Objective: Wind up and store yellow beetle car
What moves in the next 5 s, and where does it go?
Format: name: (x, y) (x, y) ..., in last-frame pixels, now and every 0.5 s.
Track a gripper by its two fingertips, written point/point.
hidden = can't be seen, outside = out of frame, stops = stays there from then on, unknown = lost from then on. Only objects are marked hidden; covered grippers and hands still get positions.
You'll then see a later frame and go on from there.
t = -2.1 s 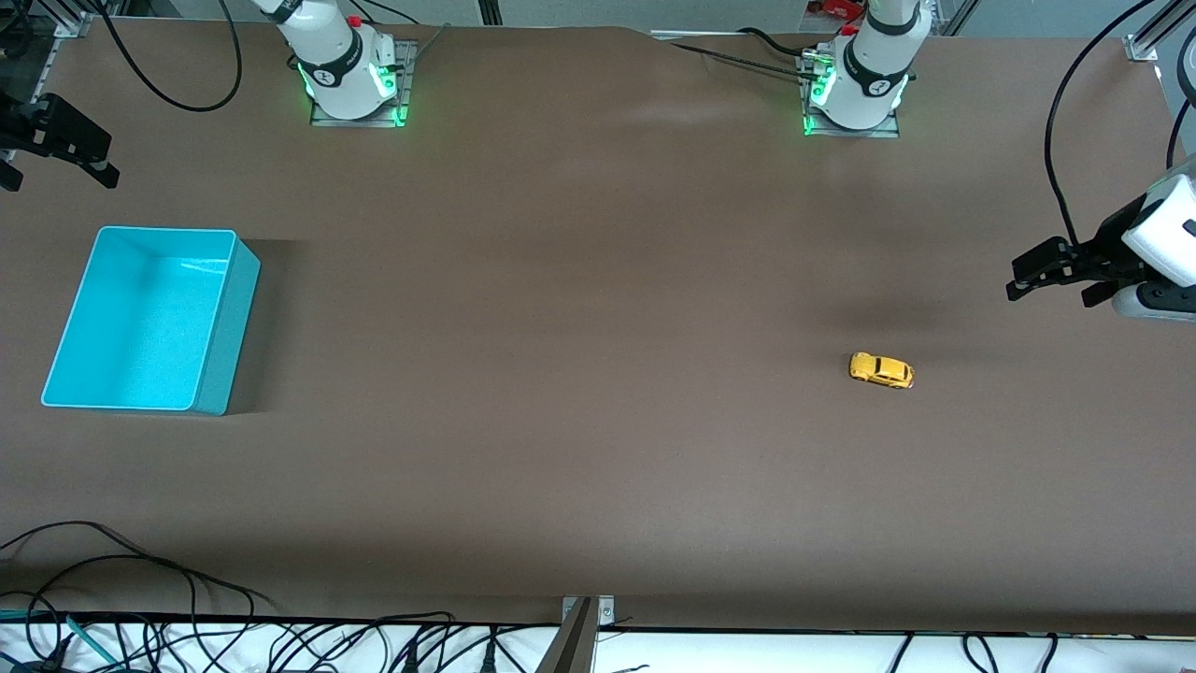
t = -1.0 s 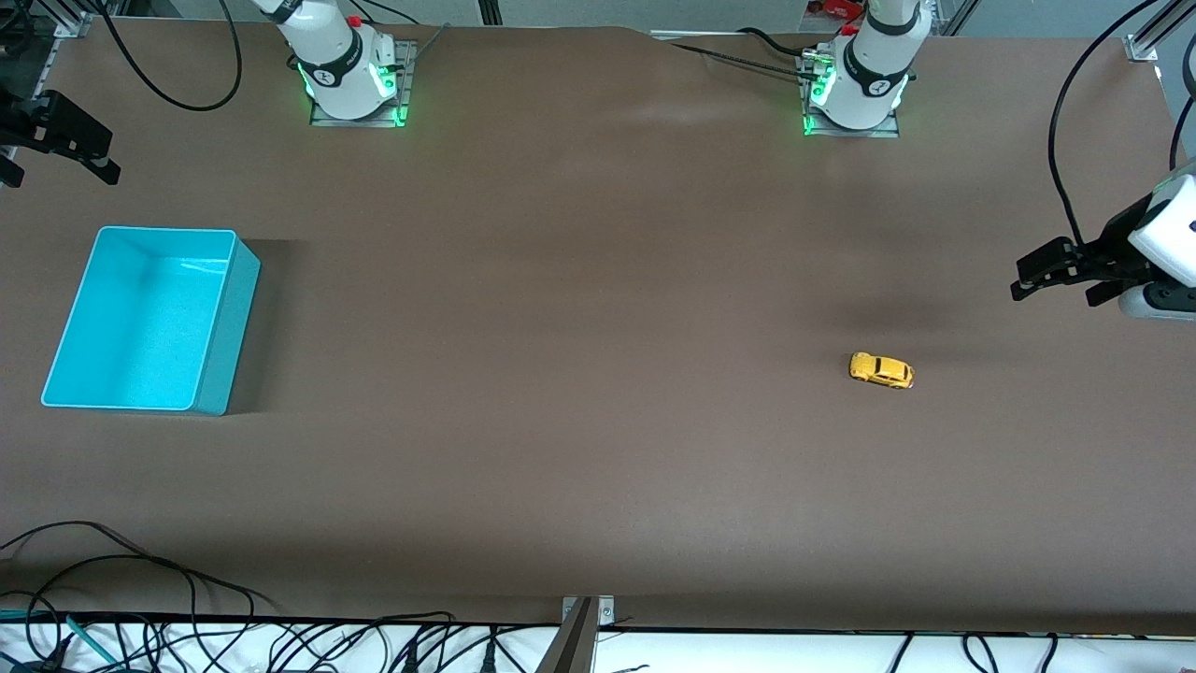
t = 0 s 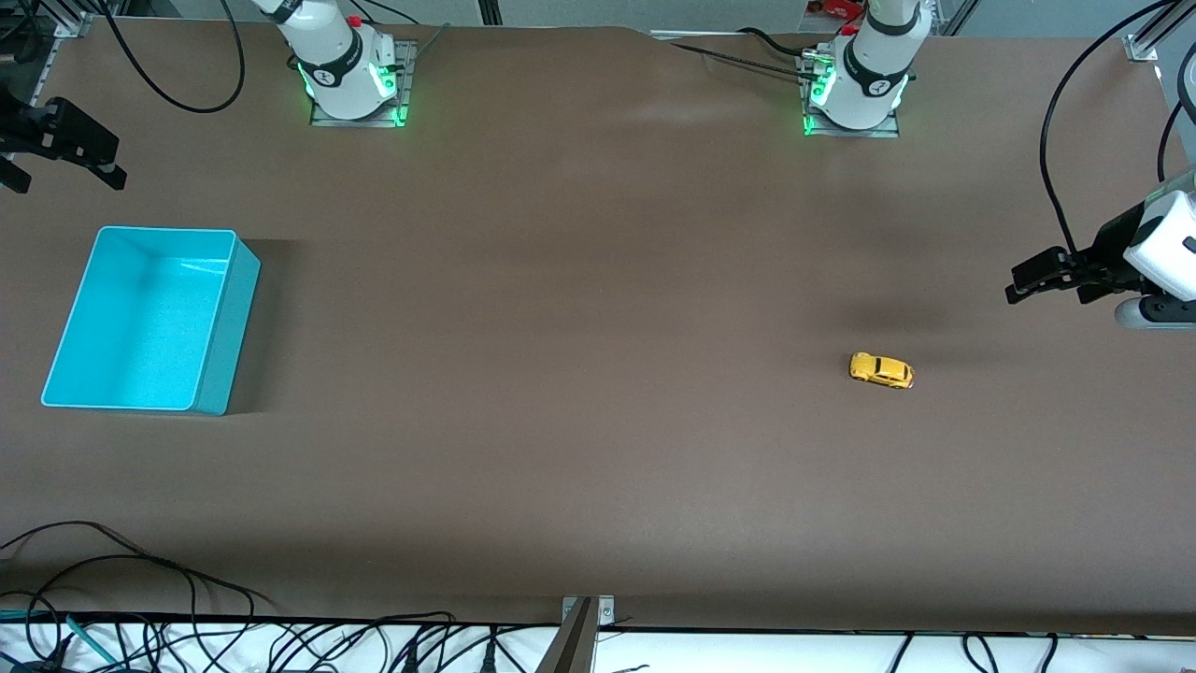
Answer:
yellow beetle toy car: (880, 370) (880, 370) (880, 370) (880, 370) (880, 370) (880, 370) (880, 370) (880, 370) (872, 368) (849, 361) (826, 354)
robot's left gripper: (1011, 295)/(1077, 296) (1011, 288)/(1080, 291) (1010, 285)/(1079, 288) (1002, 300)/(1061, 279) (981, 329)/(1015, 281) (931, 379)/(938, 327) (892, 378)/(898, 330) (889, 389)/(893, 342) (884, 390)/(887, 349) (883, 381)/(885, 360) (853, 370)/(852, 348)

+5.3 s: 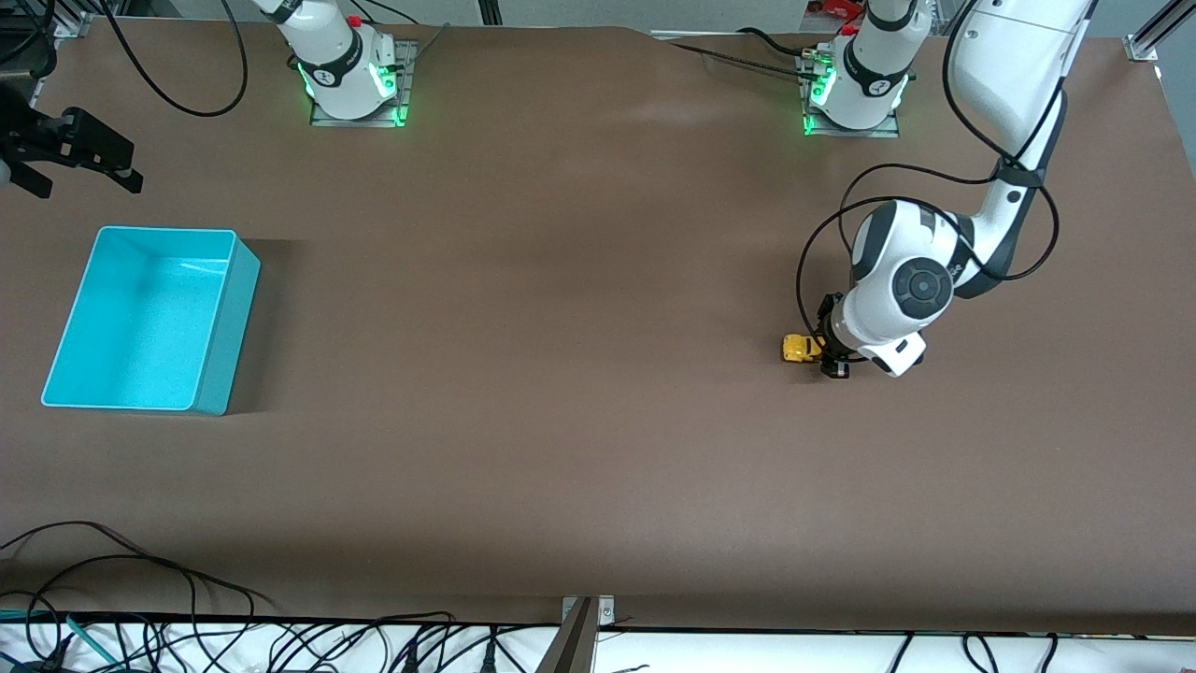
yellow beetle toy car: (813, 350) (826, 356) (844, 361) (867, 365) (882, 367) (891, 368) (877, 366) (841, 361) (653, 345) (456, 329) (310, 318)
robot's left gripper: (817, 359)/(816, 337) (820, 366)/(818, 345) (847, 371)/(847, 350) (869, 374)/(868, 353) (891, 377)/(890, 356) (899, 378)/(898, 356) (899, 378)/(898, 356) (899, 389)/(897, 342) (901, 395)/(899, 348) (923, 395)/(942, 349) (942, 357)/(987, 322)
robot's right gripper: (53, 191)/(137, 186) (53, 191)/(137, 186) (54, 191)/(138, 186) (54, 191)/(138, 186) (54, 191)/(138, 186) (54, 191)/(138, 186) (57, 191)/(141, 186) (62, 194)/(145, 188) (81, 196)/(162, 187) stops

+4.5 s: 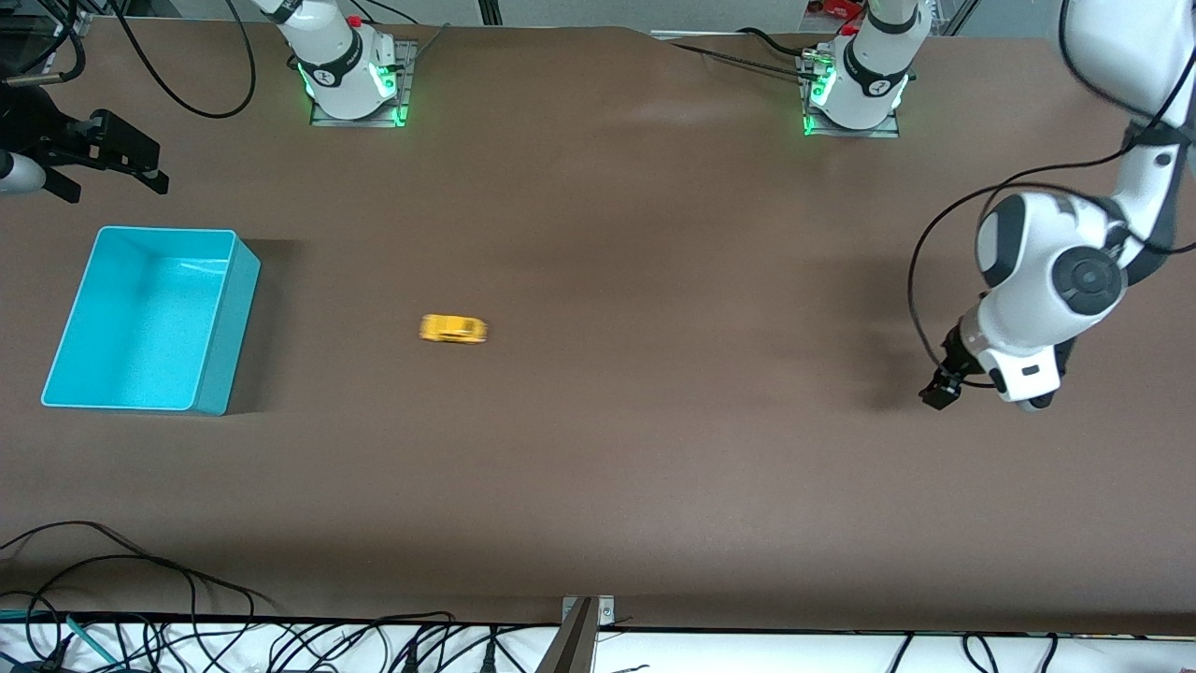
yellow beetle toy car: (452, 329) (310, 318) (285, 316) stops
robot's left gripper: (923, 395)/(944, 349) (942, 356)/(987, 321) (944, 329)/(1004, 309) (951, 318)/(1015, 305) (965, 311)/(1033, 304) stops
robot's right gripper: (82, 195)/(163, 187) (79, 195)/(160, 187) (88, 202)/(167, 194) (94, 215)/(171, 208) (126, 281)/(196, 273) (179, 316)/(242, 303) (209, 320)/(261, 291) (218, 324)/(252, 280) (236, 330)/(258, 284) (253, 342)/(269, 297) (263, 348)/(279, 302)

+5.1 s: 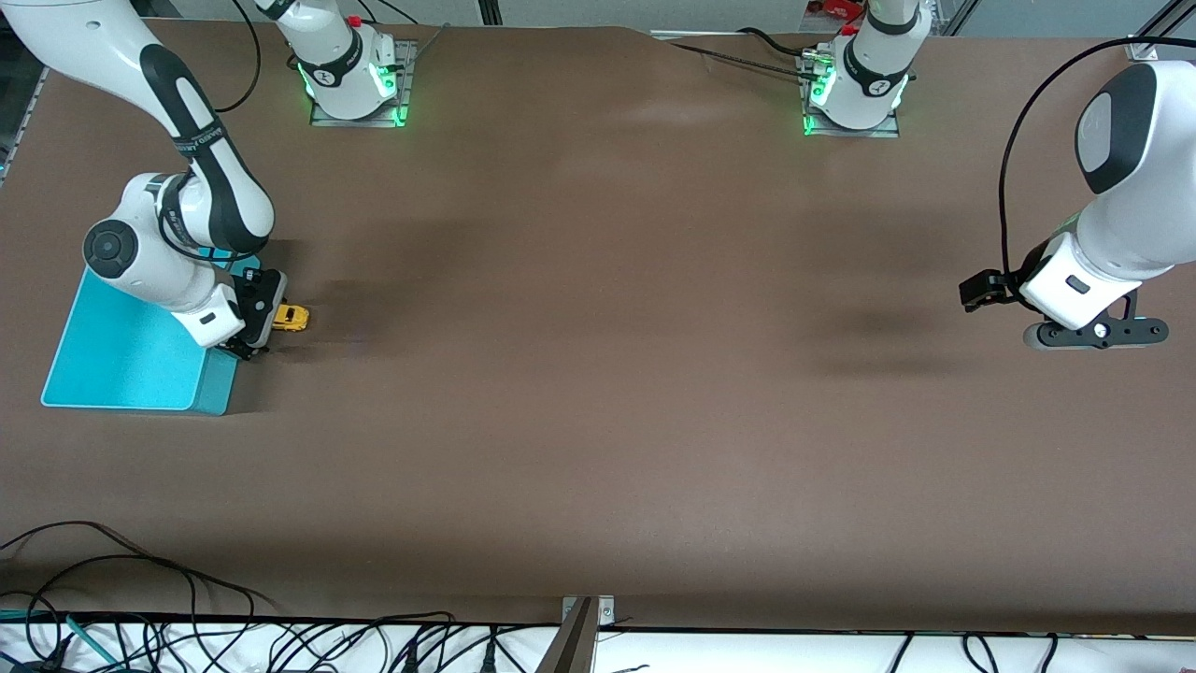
yellow beetle toy car: (277, 316) (277, 318) (272, 328) (269, 330) (256, 316) (227, 295) (178, 275) (153, 265) (143, 274) (154, 285) (161, 289)
robot's right gripper: (264, 348)/(280, 303) (268, 352)/(284, 308) (275, 345)/(283, 320) (273, 349)/(281, 326) (258, 328)/(266, 303) (236, 312)/(243, 285) (182, 291)/(184, 265) (154, 274)/(154, 248) (146, 286)/(147, 261) (159, 300)/(160, 276) (165, 300)/(166, 276)

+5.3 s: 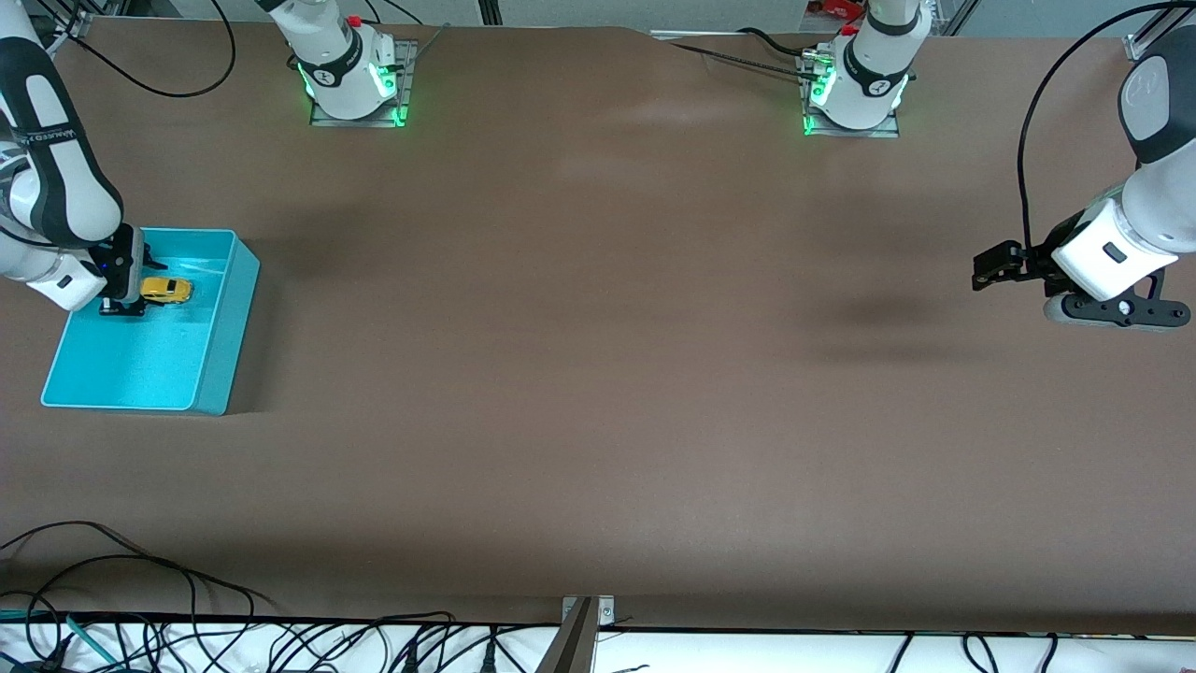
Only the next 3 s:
robot's right gripper: (160, 304)/(163, 271) (150, 303)/(153, 256) (127, 298)/(130, 247) (103, 294)/(118, 243) (82, 301)/(131, 262) (106, 288)/(172, 273) (118, 274)/(192, 267)

